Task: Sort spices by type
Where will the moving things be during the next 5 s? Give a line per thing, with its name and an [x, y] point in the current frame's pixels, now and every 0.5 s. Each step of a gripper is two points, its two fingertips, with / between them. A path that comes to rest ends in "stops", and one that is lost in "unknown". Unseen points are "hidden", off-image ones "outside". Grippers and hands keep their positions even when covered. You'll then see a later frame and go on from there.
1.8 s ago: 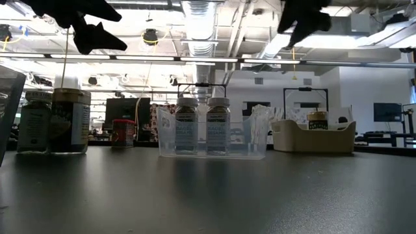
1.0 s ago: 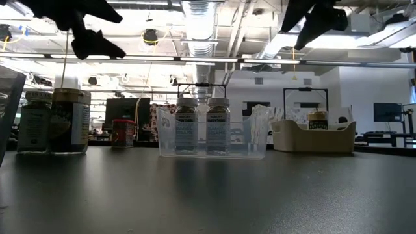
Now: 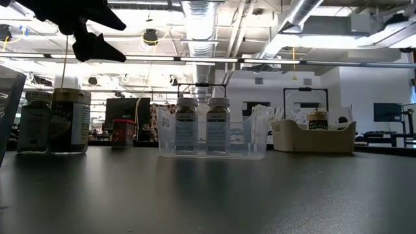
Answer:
robot's left gripper: [128, 57]/[126, 29] [128, 57]/[126, 30] [128, 57]/[127, 30] [128, 57]/[128, 30] [127, 59]/[126, 33] [126, 60]/[126, 34] [126, 60]/[126, 34] [128, 66]/[128, 42] [128, 71]/[130, 48] stops

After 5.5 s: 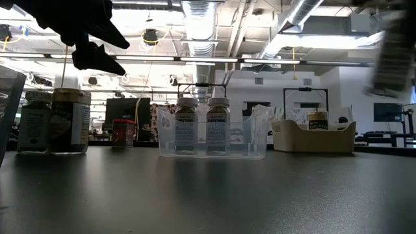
white-lidded bagel seasoning jar: [396, 51] [331, 72] [266, 93] [249, 119] [242, 123] [242, 124] [243, 125] [245, 125] [246, 125] stops
robot's right gripper: [409, 47]/[402, 61] [278, 38]/[282, 48] [260, 88]/[260, 93] [255, 121]/[254, 123] [248, 121]/[248, 123] [249, 121]/[248, 123] [249, 121]/[249, 124] [253, 123]/[252, 125] [257, 123]/[256, 125] stops

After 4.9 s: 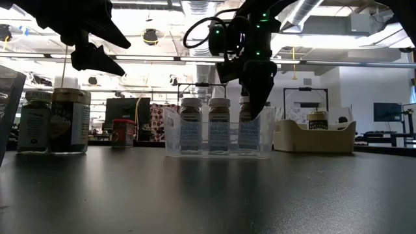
robot's left gripper: [127, 72]/[131, 48] [127, 72]/[131, 48] [127, 72]/[132, 48] [127, 72]/[132, 48] [127, 72]/[132, 48] [127, 72]/[132, 48] [127, 72]/[131, 48] [127, 72]/[131, 48] [127, 72]/[131, 48] [127, 72]/[132, 47] [137, 70]/[148, 48]
robot's right gripper: [255, 121]/[254, 123] [256, 120]/[254, 123] [255, 120]/[253, 122] [254, 118]/[253, 121] [253, 90]/[251, 96] [275, 57]/[273, 67] [269, 6]/[272, 22] [294, 25]/[295, 38] [326, 61]/[327, 72] [335, 82]/[334, 95] [315, 86]/[311, 94]

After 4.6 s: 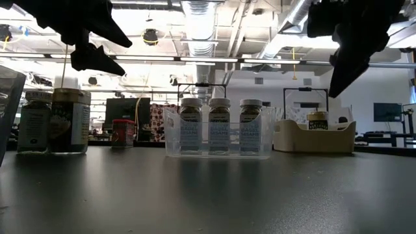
gold-lidded furikake jar: [70, 122] [70, 122] [70, 122] [70, 122] [70, 122] [69, 122] [82, 114] [145, 75] [193, 49] [210, 55] [213, 76]
robot's left gripper: [127, 72]/[133, 47] [140, 67]/[151, 47] [134, 46]/[131, 32] [106, 88]/[82, 78] [89, 103]/[57, 94] [88, 111]/[58, 105] [87, 107]/[69, 103] [147, 51]/[145, 42] [199, 47]/[202, 37] [202, 44]/[206, 27] [216, 35]/[225, 12]
robot's right gripper: [333, 85]/[331, 96] [315, 84]/[311, 93] [312, 79]/[309, 88] [309, 78]/[308, 88] [309, 78]/[308, 88] [309, 79]/[308, 89] [309, 79]/[308, 89] [311, 80]/[311, 91] [323, 91]/[322, 99] [329, 98]/[330, 104] [348, 105]/[356, 113]

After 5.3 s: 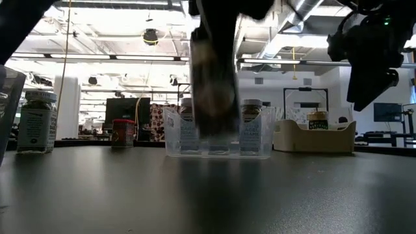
gold-lidded furikake jar: [215, 88] [219, 114] [223, 115] [223, 116] [223, 116] [223, 116] [223, 116] [223, 116] [224, 116] [226, 116] [228, 116]
robot's left gripper: [216, 82]/[224, 67] [216, 105]/[235, 92] [220, 107]/[252, 89] [214, 57]/[238, 31] [231, 35]/[246, 10] [251, 28]/[270, 3] [244, 50]/[262, 28] [162, 46]/[162, 13] [142, 40]/[133, 3] [136, 47]/[124, 10] [135, 49]/[122, 15]
robot's right gripper: [348, 102]/[356, 111] [350, 102]/[355, 111] [350, 100]/[350, 108] [346, 85]/[343, 98] [319, 56]/[321, 79] [309, 83]/[318, 107] [319, 65]/[322, 96] outside/[254, 25] [208, 28]/[203, 52] [233, 78]/[222, 91] [232, 92]/[221, 102]

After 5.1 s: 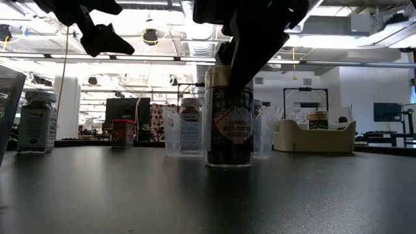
gold-lidded furikake jar: [229, 116] [255, 98] [280, 79] [294, 79] [290, 107] [288, 130] [290, 130] stops
robot's left gripper: [135, 49]/[122, 15] [135, 49]/[122, 14] [140, 53]/[133, 21] [149, 63]/[152, 41] [150, 65]/[155, 44] [150, 64]/[156, 43] [152, 62]/[157, 41] [151, 62]/[157, 41] [151, 62]/[157, 41] [151, 63]/[158, 40] [142, 64]/[159, 53]
robot's right gripper: [231, 92]/[221, 102] [248, 66]/[239, 80] [292, 35]/[291, 44] [289, 76]/[293, 80] [284, 107]/[288, 110] [285, 118]/[290, 120] [282, 120]/[287, 121] [286, 121]/[290, 122] [285, 119]/[291, 119] [287, 81]/[294, 85] [284, 63]/[292, 70]

